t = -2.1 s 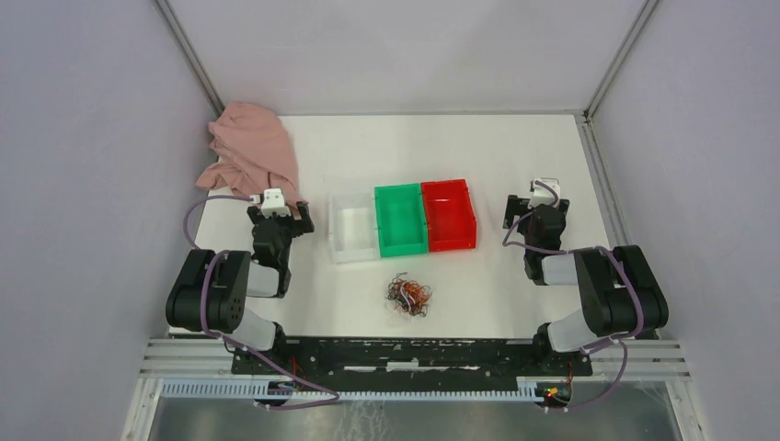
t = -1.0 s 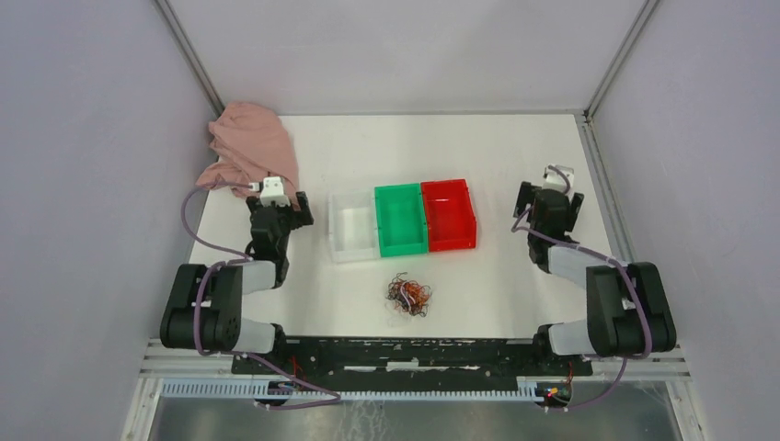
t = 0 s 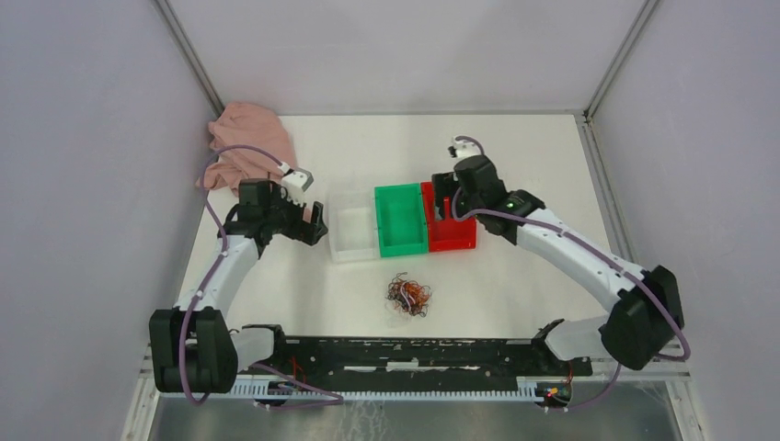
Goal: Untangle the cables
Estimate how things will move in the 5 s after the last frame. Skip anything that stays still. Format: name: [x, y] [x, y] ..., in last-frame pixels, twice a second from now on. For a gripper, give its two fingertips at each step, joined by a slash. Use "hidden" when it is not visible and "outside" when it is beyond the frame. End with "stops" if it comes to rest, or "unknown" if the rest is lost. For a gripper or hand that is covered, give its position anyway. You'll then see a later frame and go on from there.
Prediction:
clear plastic bin: [353, 225] [353, 225] [359, 219] [369, 205] stops
green plastic bin: [401, 220] [401, 220] [408, 216] [417, 207] stops
red plastic bin: [448, 216] [448, 216] [456, 212] [464, 208] stops
tangled cable bundle: [408, 296] [408, 296] [408, 296] [408, 296] [408, 296] [408, 296] [406, 294] [406, 294] [402, 292] [388, 282] [372, 274]
thin white cable: [406, 298] [406, 298] [406, 298] [406, 298] [406, 298] [406, 298] [403, 296] [403, 296] [400, 294] [386, 285] [372, 278]
robot's left gripper: [300, 217]/[326, 230] [304, 220]/[328, 235] [303, 226]/[327, 244] [305, 232]/[327, 251] [308, 237]/[328, 259] [307, 237]/[327, 259] [307, 237]/[327, 260] [313, 236]/[331, 259] [318, 237]/[335, 262] [320, 237]/[336, 262] [338, 244]/[349, 271]
robot's right gripper: [437, 206]/[465, 201] [416, 206]/[434, 202] [429, 202]/[436, 201] [429, 196]/[456, 194] [401, 242]/[427, 229] [401, 287]/[415, 275] [392, 275]/[393, 273] [390, 276]/[403, 265] [393, 281]/[402, 273] [384, 267]/[384, 267] [368, 257]/[368, 257]

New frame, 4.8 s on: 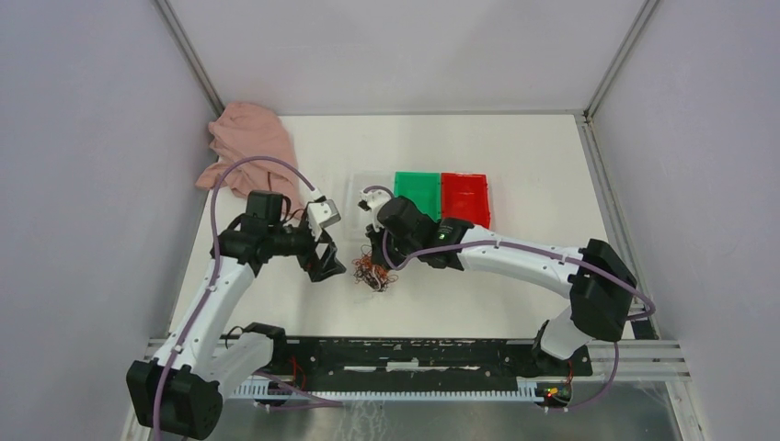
tangled cable bundle: [374, 272] [368, 279] [362, 283] [359, 287] [358, 293] [355, 296] [352, 293] [357, 292] [350, 280] stops
thin white cable: [374, 275] [367, 283] [361, 287] [358, 291] [358, 297] [355, 299] [352, 295] [357, 295] [350, 283] stops
robot's left gripper: [333, 242]/[345, 269] [338, 239]/[347, 264] [340, 246]/[346, 264] [341, 249]/[343, 273] [340, 256]/[339, 275] [344, 261]/[343, 274] [343, 266]/[343, 269] [343, 272]/[343, 272] [344, 260]/[344, 260] stops
robot's right gripper: [373, 260]/[373, 260] [361, 264]/[361, 264] [357, 268]/[357, 268] [352, 272]/[352, 272] [352, 279]/[352, 279] [348, 281]/[348, 281] [348, 280]/[348, 280] [349, 279]/[349, 279] [358, 273]/[373, 257] [349, 268]/[359, 258] [345, 262]/[345, 262]

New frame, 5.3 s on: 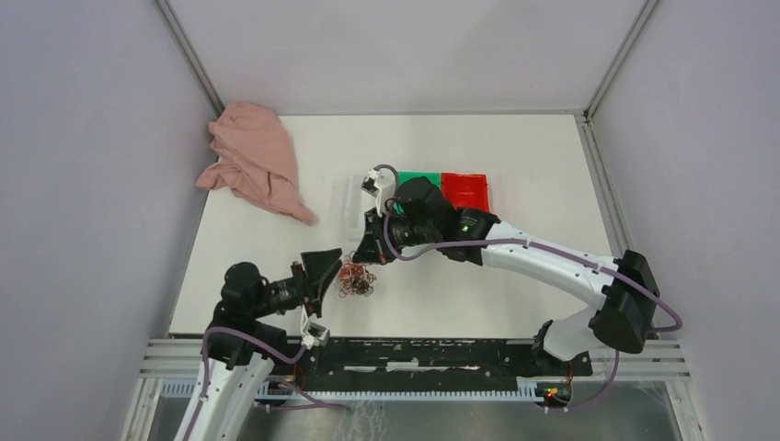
robot's left gripper: [342, 252]/[342, 263] [340, 244]/[345, 279] [346, 249]/[351, 272] [348, 252]/[351, 264] [348, 262]/[348, 262] [349, 252]/[349, 252] [349, 246]/[349, 246] [349, 243]/[349, 243] [343, 228]/[343, 228] [343, 229]/[343, 229] [343, 211]/[343, 211]
robot's right gripper: [354, 258]/[354, 258] [362, 261]/[362, 261] [347, 265]/[347, 265] [338, 269]/[338, 269] [337, 269]/[337, 269] [362, 253]/[376, 239] [353, 258]/[372, 243] [330, 269]/[350, 253] [328, 258]/[348, 244] [341, 259]/[360, 249] [358, 266]/[376, 258]

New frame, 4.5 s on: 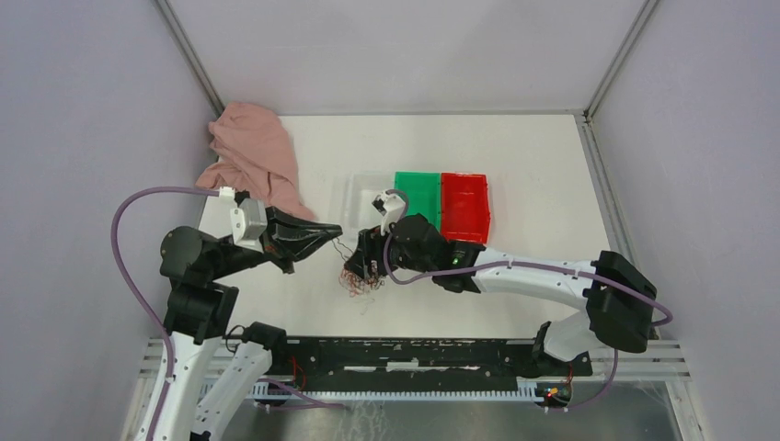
tangled cable bundle: [362, 277] [362, 279] [370, 279] [342, 284] [342, 289] [351, 291] [352, 292] [352, 292] [350, 291] [354, 286] [394, 245]
thin white cable: [363, 281] [364, 285] [373, 285] [345, 289] [344, 292] [353, 295] [355, 296] [355, 296] [354, 295] [361, 288] [412, 246]
robot's left gripper: [342, 226]/[342, 226] [343, 206]/[343, 206] [343, 197]/[343, 197] [345, 215]/[345, 215] [343, 226]/[343, 226] [340, 228]/[340, 228] [338, 234]/[338, 234] [338, 234]/[338, 234] [337, 234]/[337, 234] [326, 220]/[326, 220] [273, 188]/[273, 188]
robot's right gripper: [347, 263]/[366, 254] [359, 265]/[377, 257] [368, 264]/[391, 255] [374, 268]/[384, 263] [371, 284]/[387, 275] [366, 303]/[380, 294] [374, 295]/[389, 286] [383, 305]/[395, 291] [377, 298]/[383, 291] [391, 276]/[391, 276] [454, 247]/[454, 247]

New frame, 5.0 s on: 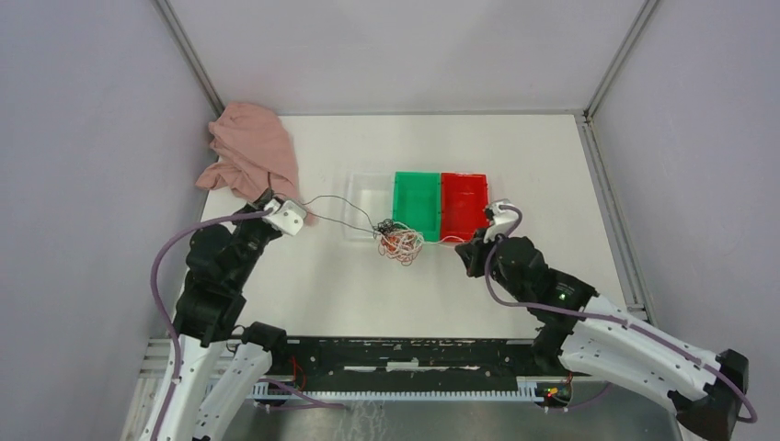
tangled cable bundle: [397, 241] [397, 250] [383, 261] [376, 263] [371, 263] [372, 263] [369, 264] [360, 275] [356, 285] [363, 275] [379, 283]
thin white cable: [417, 242] [441, 247] [442, 235] [394, 214] [341, 203] [341, 213] [346, 224] [344, 230] [344, 226] [337, 210] [296, 151]
robot's left gripper: [271, 188]/[271, 188] [259, 213]/[259, 213] [262, 218]/[283, 246] [307, 210]/[321, 251] [321, 213]/[335, 248] [356, 215]/[366, 235] [361, 219]/[361, 219] [355, 215]/[355, 215] [354, 207]/[354, 207] [348, 192]/[348, 192] [314, 141]/[314, 141]
robot's right gripper: [457, 246]/[457, 246] [528, 242]/[528, 242] [524, 230]/[524, 230] [416, 197]/[416, 197] [349, 185]/[349, 185] [343, 187]/[343, 187] [352, 201]/[363, 200] [382, 248]/[400, 233] [347, 268]/[358, 253] [350, 262]/[360, 253] [379, 280]/[393, 271]

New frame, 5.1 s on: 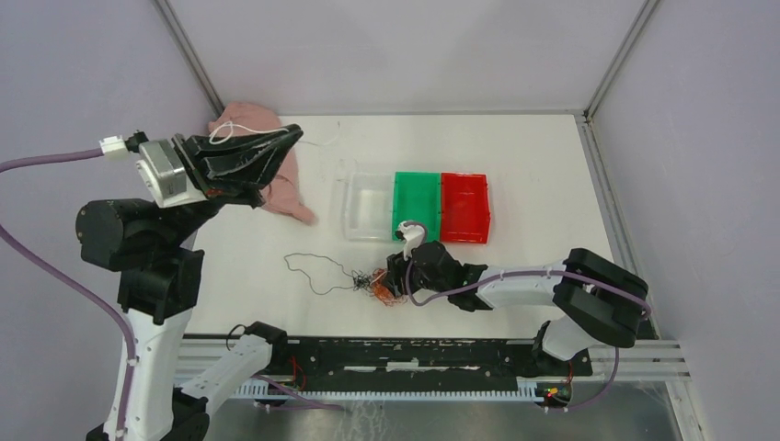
thin white cable: [285, 136] [317, 149] [337, 172] [358, 196] [365, 193] [369, 196] [370, 197] [370, 197] [369, 197] [369, 208] [369, 209]
robot's left gripper: [302, 124]/[302, 124] [323, 132]/[323, 132] [352, 175]/[352, 175] [363, 185]/[363, 185] [374, 168]/[374, 168] [382, 175]/[382, 175] [408, 150]/[408, 150] [393, 158]/[393, 158] [382, 159]/[382, 159] [377, 195]/[377, 195] [368, 196]/[384, 217]
robot's right gripper: [382, 281]/[396, 273] [387, 273]/[409, 260] [405, 255]/[430, 241] [417, 249]/[444, 236] [422, 250]/[450, 238] [423, 248]/[451, 237] [431, 237]/[459, 230] [434, 241]/[460, 235] stops

